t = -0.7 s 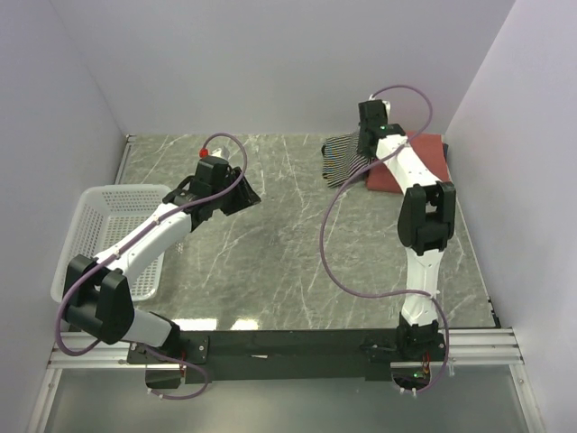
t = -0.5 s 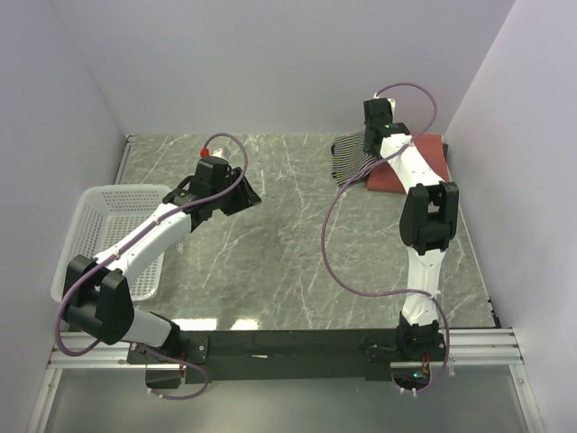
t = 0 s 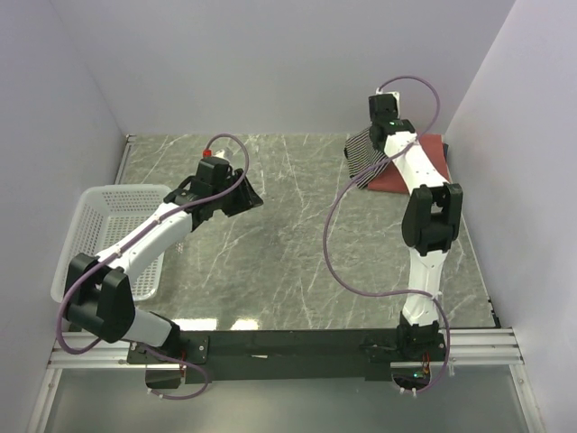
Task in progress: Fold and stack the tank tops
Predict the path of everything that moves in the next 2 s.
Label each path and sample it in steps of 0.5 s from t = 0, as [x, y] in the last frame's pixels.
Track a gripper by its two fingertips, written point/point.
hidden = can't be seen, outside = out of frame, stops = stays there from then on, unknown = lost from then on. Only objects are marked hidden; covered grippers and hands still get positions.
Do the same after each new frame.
folded striped tank top: [374, 157] [387, 160] [395, 161] stops
robot's left gripper: [251, 207]/[262, 202] [253, 212]/[264, 207] [252, 213]/[263, 208] [246, 227]/[258, 224] [237, 235]/[250, 232]
robot's right gripper: [391, 147]/[391, 147] [417, 154]/[431, 157] [398, 167]/[423, 178] [340, 215]/[365, 220] [352, 219]/[376, 225]

